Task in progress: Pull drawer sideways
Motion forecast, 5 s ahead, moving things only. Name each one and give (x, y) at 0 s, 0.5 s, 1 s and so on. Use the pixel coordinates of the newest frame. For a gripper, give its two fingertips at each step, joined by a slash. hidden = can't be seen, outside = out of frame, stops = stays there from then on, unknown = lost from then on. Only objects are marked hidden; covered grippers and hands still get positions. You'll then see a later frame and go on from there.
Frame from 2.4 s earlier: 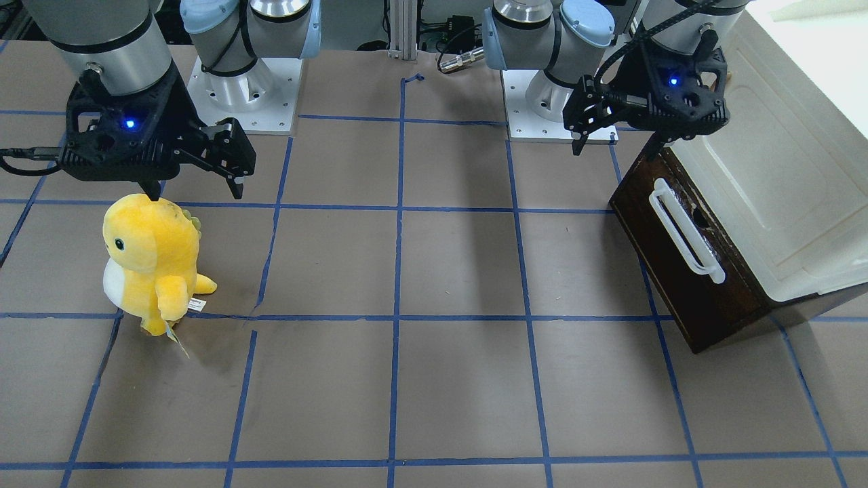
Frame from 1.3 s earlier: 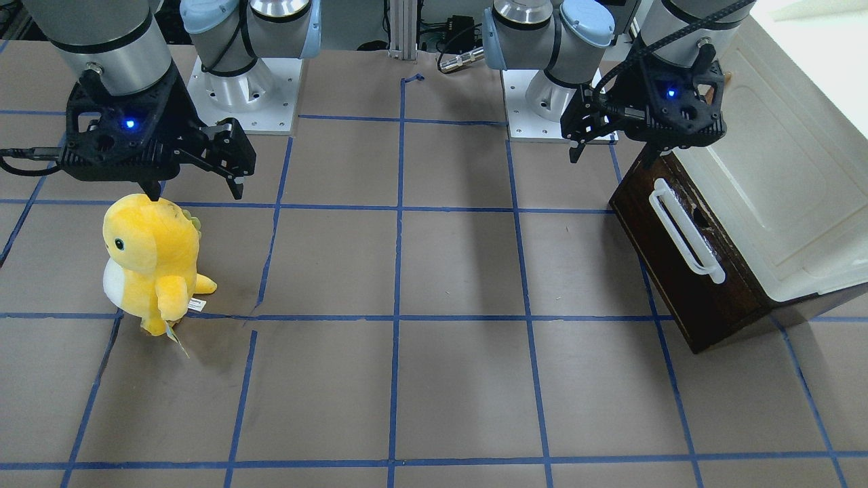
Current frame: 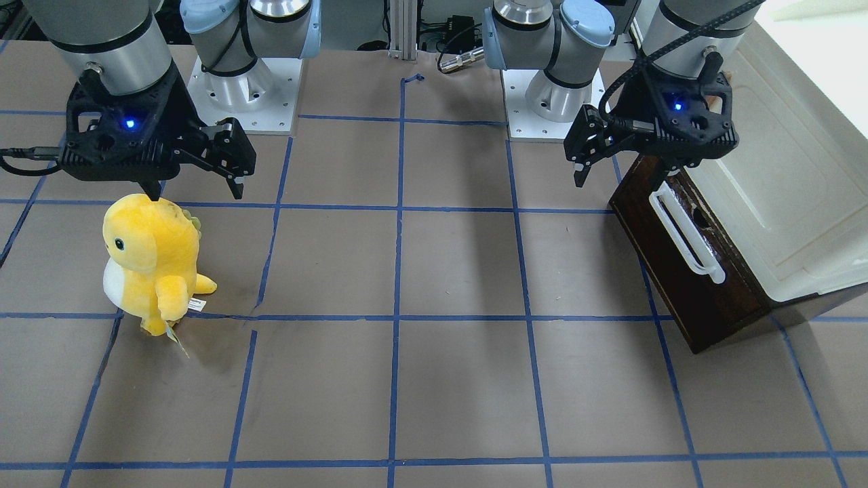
right gripper: (579, 186)/(655, 190) (607, 211)/(666, 205) (634, 237)/(677, 221) (658, 257)/(687, 234) (666, 255)/(690, 238) (674, 253)/(693, 241) (682, 249)/(699, 239) (689, 244)/(705, 233) stops

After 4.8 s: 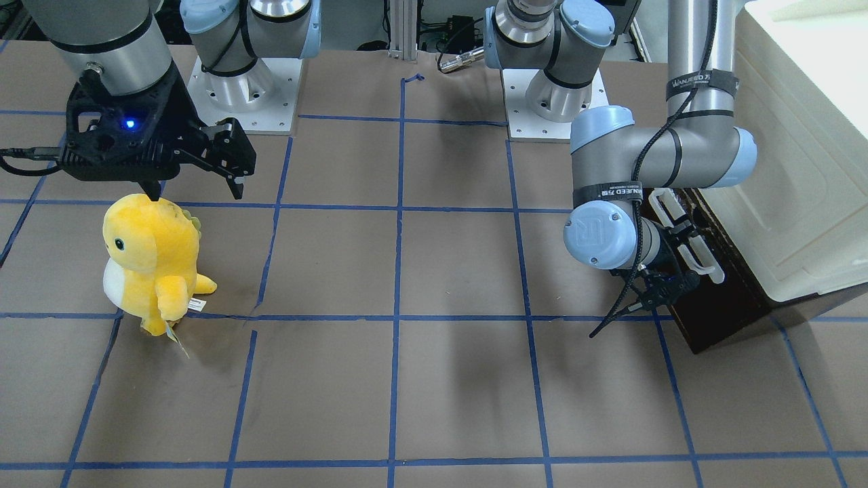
right gripper: (689, 241)/(705, 230) (690, 241)/(707, 230) (692, 241)/(708, 230) (693, 241)/(709, 230) (693, 240)/(709, 229) (692, 238)/(708, 227) (692, 236)/(707, 225) (692, 235)/(707, 224) (688, 235)/(702, 224) (682, 236)/(697, 225) (673, 238)/(688, 228)

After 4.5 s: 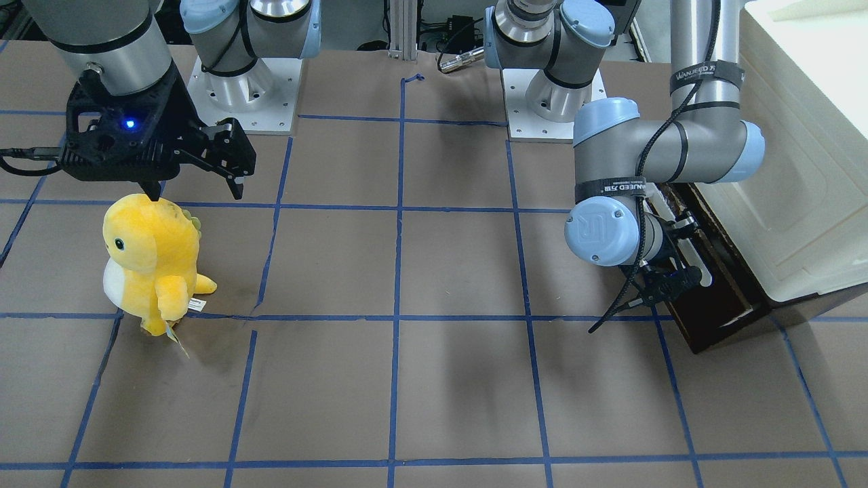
dark wooden drawer with white handle: (701, 249) (697, 250) (693, 251) (690, 251) (687, 251) (684, 251) (682, 251) stops
right gripper: (682, 236)/(697, 225) (673, 238)/(688, 228) (666, 241)/(681, 231) (661, 243)/(676, 234) (656, 245)/(670, 235) (651, 247)/(665, 237) (647, 248)/(660, 239) (647, 248)/(660, 239) (648, 246)/(662, 236) (645, 245)/(659, 236) (638, 245)/(652, 236)

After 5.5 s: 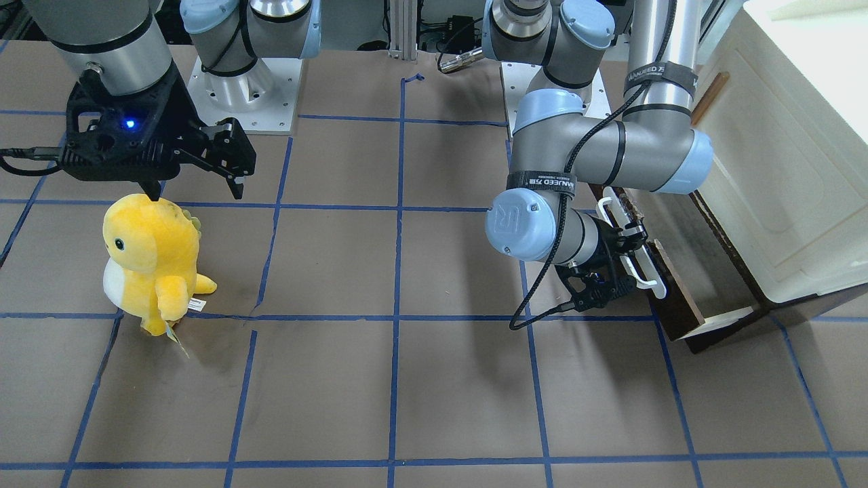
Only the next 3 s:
right gripper: (635, 245)/(648, 236) (636, 252)/(650, 231) (636, 259)/(651, 227) (637, 265)/(652, 223) (620, 237)/(656, 208) (602, 205)/(661, 193) (586, 178)/(665, 180)

